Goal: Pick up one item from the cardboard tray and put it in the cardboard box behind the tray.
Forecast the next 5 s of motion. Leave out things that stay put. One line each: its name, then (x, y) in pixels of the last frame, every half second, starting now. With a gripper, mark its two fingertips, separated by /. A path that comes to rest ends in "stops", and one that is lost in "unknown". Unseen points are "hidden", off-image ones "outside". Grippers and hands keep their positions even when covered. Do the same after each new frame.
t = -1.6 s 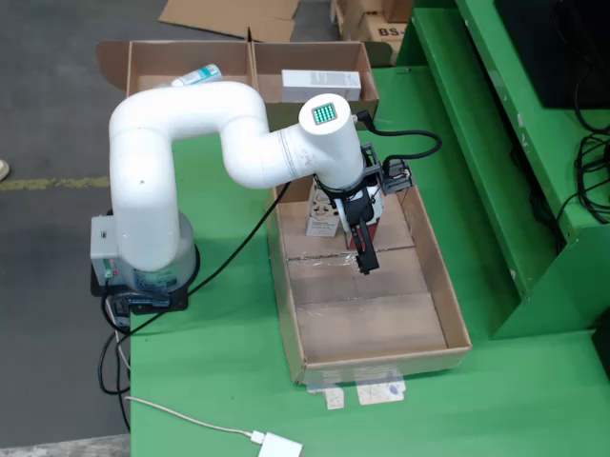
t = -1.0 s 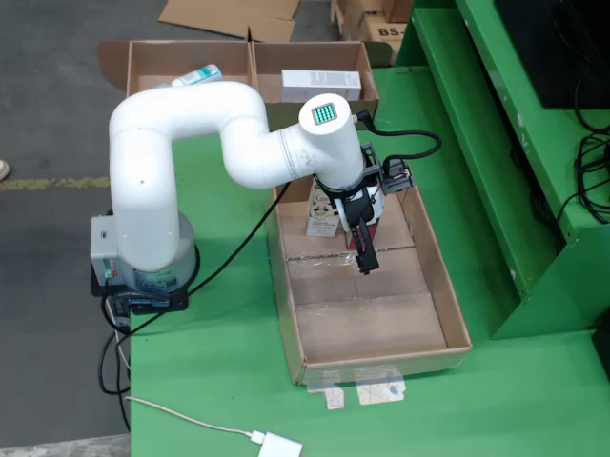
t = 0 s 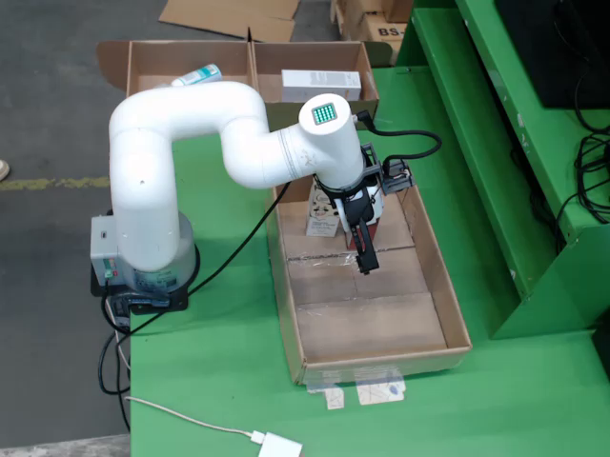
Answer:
black two-finger gripper: (365, 272)/(326, 215) (365, 272)/(326, 215) (365, 272)/(326, 215) (365, 272)/(326, 215) (365, 272)/(326, 215) (366, 261)/(327, 204) (369, 242)/(328, 186) (372, 220)/(329, 164) (377, 191)/(332, 135) (377, 185)/(331, 129) (374, 189)/(328, 133)

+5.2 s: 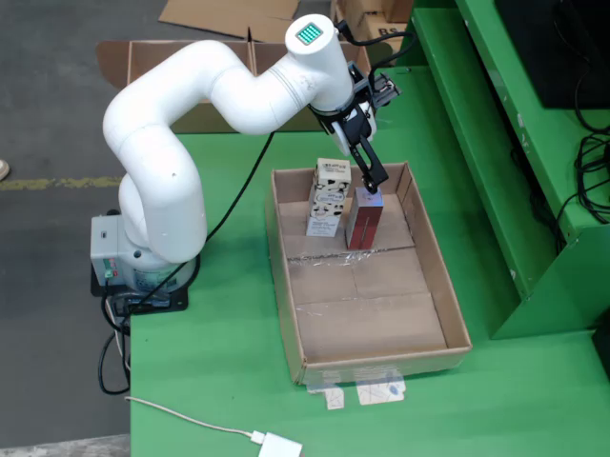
black two-finger gripper: (372, 191)/(327, 134) (367, 197)/(322, 139) (364, 199)/(319, 142) (361, 204)/(316, 147) (357, 208)/(315, 153) (356, 212)/(316, 159) (357, 216)/(317, 164) (359, 213)/(319, 162) (358, 214)/(318, 163) stops

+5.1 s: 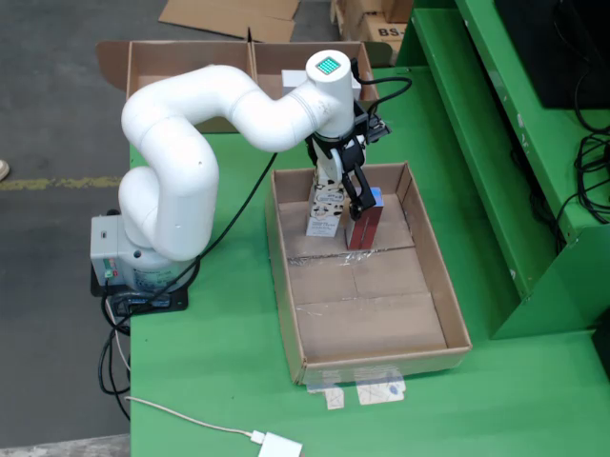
cow-patterned carton: (327, 198) (327, 198) (326, 200) (325, 203) (324, 205) (326, 206) (328, 207) (327, 206) (321, 213) (321, 218) (354, 178)
red carton: (364, 218) (364, 218) (364, 219) (363, 219) (363, 220) (365, 219) (366, 219) (365, 218) (365, 218) (367, 218) (377, 215)
black two-finger gripper: (356, 218)/(316, 168) (356, 218)/(316, 168) (351, 214)/(318, 173) (347, 210)/(321, 178) (344, 207)/(322, 183) (344, 208)/(322, 185) (344, 209)/(321, 187) (344, 209)/(319, 186) (340, 214)/(316, 192) (342, 217)/(317, 195) (372, 174)/(346, 154)

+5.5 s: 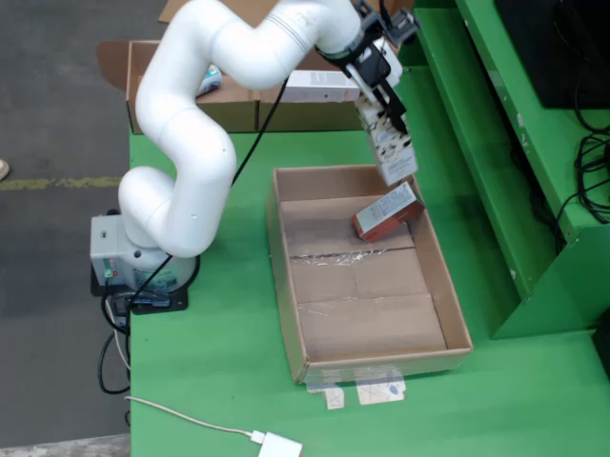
cow-patterned carton: (386, 139) (399, 110) (412, 81) (389, 55) (356, 30) (335, 19) (311, 18) (286, 18) (283, 19) (280, 19) (311, 5)
black two-finger gripper: (401, 131)/(376, 113) (414, 103)/(388, 88) (426, 75)/(401, 63) (403, 46)/(376, 38) (372, 16)/(343, 13) (350, 6)/(322, 5) (326, 4)/(297, 3) (302, 4)/(271, 3) (299, 3)/(268, 3) (295, 3)/(265, 3) outside

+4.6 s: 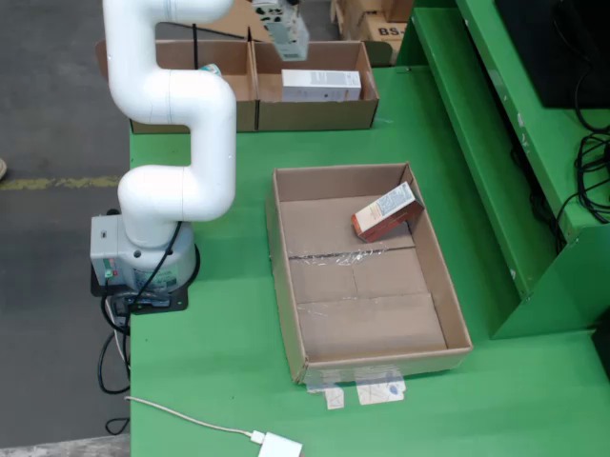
cow-patterned carton: (279, 19) (319, 2) (338, 1) (351, 4) (353, 8) (352, 14) (339, 18) (305, 18) (289, 45) (307, 70) (320, 70)
red carton: (388, 212) (388, 212) (388, 212) (388, 212) (388, 212) (388, 212) (388, 212) (388, 212) (388, 213) (384, 217) (378, 222)
black two-finger gripper: (295, 3)/(264, 3) outside outside outside outside outside (347, 1)/(321, 9) (318, 3)/(290, 9) (304, 28)/(275, 35) (320, 55)/(291, 62) (331, 55)/(304, 64)

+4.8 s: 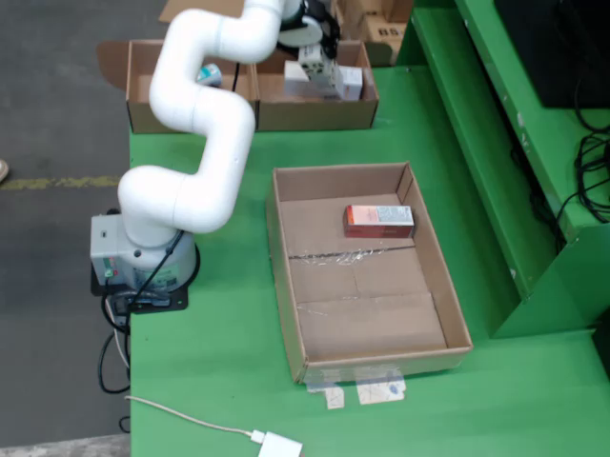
cow-patterned carton: (320, 70) (320, 70) (319, 70) (319, 70) (308, 79) (299, 84) stops
black two-finger gripper: (332, 55)/(304, 64) (331, 55)/(304, 63) (331, 54)/(303, 63) (331, 54)/(303, 63) (335, 54)/(300, 61) (343, 50)/(288, 61) (348, 47)/(280, 61) (348, 47)/(280, 61) (348, 47)/(280, 61) (346, 48)/(284, 61) (343, 50)/(289, 60)

